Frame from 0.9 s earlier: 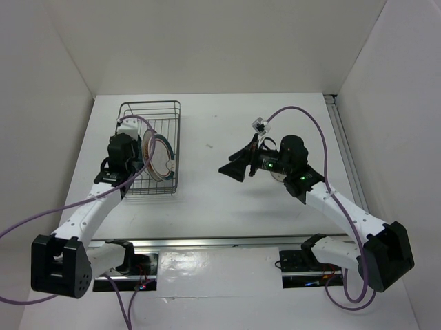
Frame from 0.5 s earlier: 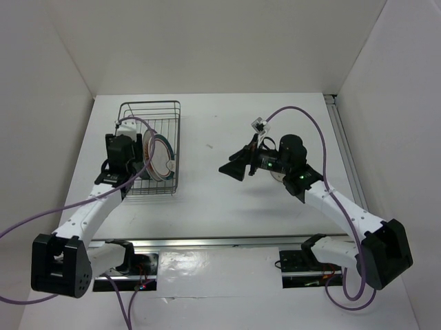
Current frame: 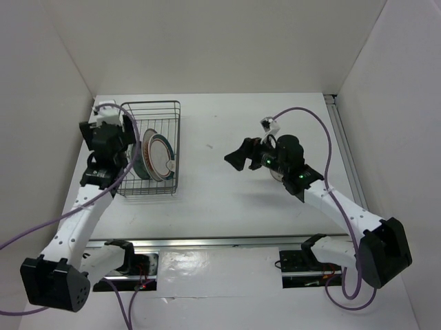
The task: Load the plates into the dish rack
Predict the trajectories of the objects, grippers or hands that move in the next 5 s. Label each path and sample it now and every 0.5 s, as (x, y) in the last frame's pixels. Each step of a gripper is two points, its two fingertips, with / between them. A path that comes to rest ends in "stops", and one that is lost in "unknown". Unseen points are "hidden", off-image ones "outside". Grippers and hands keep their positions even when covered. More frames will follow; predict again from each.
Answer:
clear glass plate: (285, 167) (285, 167) (285, 167) (285, 167) (285, 167) (281, 163) (251, 156) (222, 152) (206, 147) (195, 142) (100, 100)
robot's left gripper: (95, 131)/(123, 126) (108, 120)/(134, 113) (119, 128)/(143, 121) (117, 127)/(141, 120) (116, 127)/(139, 120) (115, 127)/(139, 120) (152, 129)/(171, 128) (172, 139)/(187, 137) (180, 140)/(193, 139) (187, 139)/(188, 139) (87, 93)/(90, 93)
robot's right gripper: (226, 156)/(242, 152) (280, 165)/(298, 180) (282, 164)/(297, 181) (291, 173)/(302, 190) (294, 179)/(302, 192) (298, 177)/(298, 177) (277, 160)/(277, 160) (238, 150)/(238, 150) (224, 140)/(224, 140) (216, 136)/(221, 136) (212, 138)/(231, 135)

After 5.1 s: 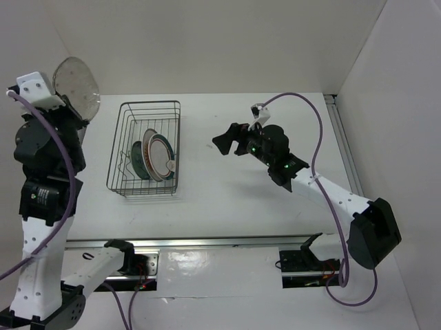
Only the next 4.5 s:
clear glass plate: (76, 90) hidden (101, 126) hidden hidden hidden hidden hidden (125, 161) (125, 161)
robot's left gripper: (65, 95)/(68, 94) (81, 126)/(83, 126) (98, 133)/(100, 133) (105, 143)/(108, 143) (106, 149)/(108, 149) (110, 154)/(112, 154) (108, 156)/(117, 155) (97, 152)/(120, 150) (98, 125)/(127, 120) (137, 154)/(160, 156)
robot's right gripper: (214, 138)/(232, 135) (218, 138)/(236, 134) (224, 140)/(241, 136) (227, 142)/(244, 137) (230, 141)/(246, 135) (232, 141)/(248, 133) (232, 141)/(249, 133) (232, 141)/(249, 134) (234, 131)/(257, 127) (272, 145)/(302, 144)

